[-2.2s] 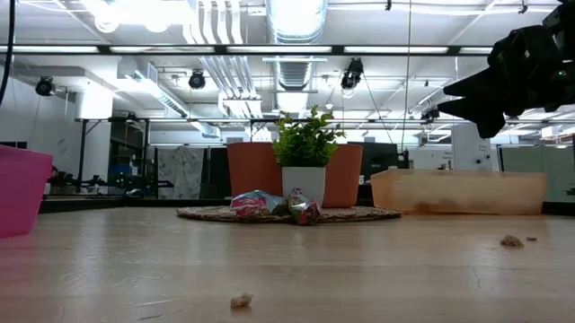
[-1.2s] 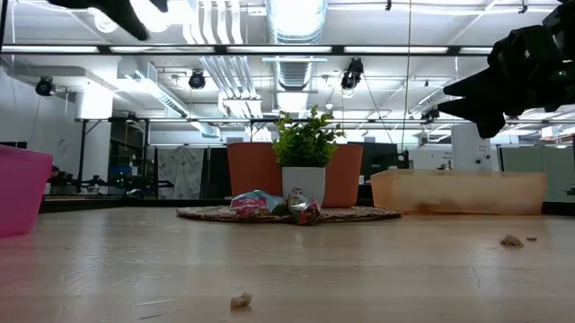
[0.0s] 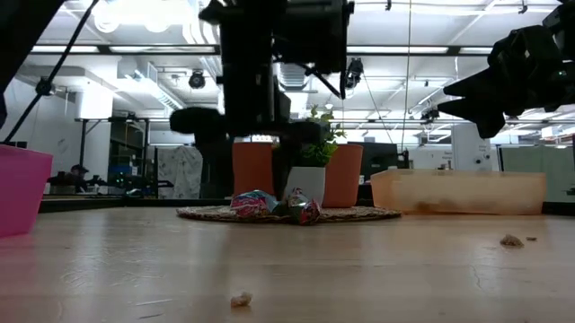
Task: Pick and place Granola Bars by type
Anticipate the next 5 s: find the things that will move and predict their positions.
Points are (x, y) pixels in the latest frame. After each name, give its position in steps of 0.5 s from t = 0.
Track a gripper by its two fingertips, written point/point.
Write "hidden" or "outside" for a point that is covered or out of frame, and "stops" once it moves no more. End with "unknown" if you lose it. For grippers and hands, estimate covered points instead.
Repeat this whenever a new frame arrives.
blue and pink wrapped granola bar: (258, 204) (252, 203) (244, 182) (231, 130) (177, 103) (110, 88) (42, 72) (2, 63) hidden hidden hidden
robot's left gripper: (229, 184)/(273, 190) (216, 204)/(248, 211) (231, 192)/(232, 193) (212, 132)/(212, 132) (161, 102)/(161, 102) (94, 79)/(94, 79) outside outside outside outside outside

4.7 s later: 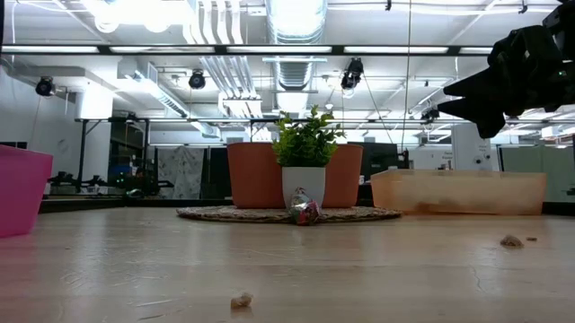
blue and pink wrapped granola bar: (304, 207) (304, 207) (304, 207) (304, 207) (304, 207) (304, 207) (304, 207) (303, 207) (303, 206) (298, 153) (325, 61)
robot's left gripper: outside outside outside (14, 51)/(38, 27) (179, 69)/(218, 61) (246, 129)/(283, 129) (283, 182)/(322, 179) (283, 206)/(322, 205) (292, 211)/(300, 211) (294, 168)/(295, 168) (326, 73)/(327, 72)

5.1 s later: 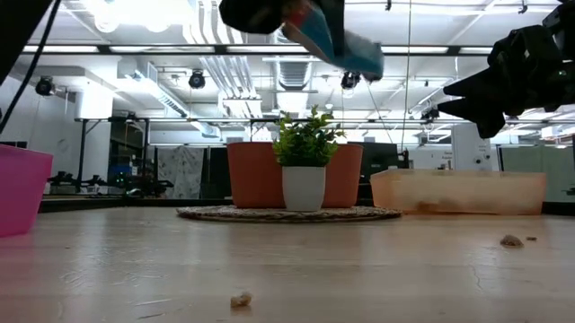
blue and pink wrapped granola bar: (332, 40) (199, 45) (56, 33) (1, 38) hidden hidden hidden hidden hidden hidden hidden
robot's left gripper: (329, 53)/(329, 53) (206, 49)/(206, 49) (23, 26)/(23, 26) outside outside outside outside outside outside (150, 102)/(142, 89) (168, 97)/(167, 80)

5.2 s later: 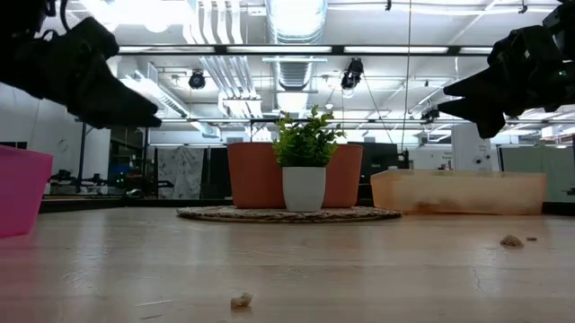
robot's left gripper: (160, 110)/(157, 96) (150, 133)/(134, 117) (136, 134)/(111, 116) (139, 98)/(113, 75) (145, 85)/(137, 66) (144, 89)/(143, 72) stops

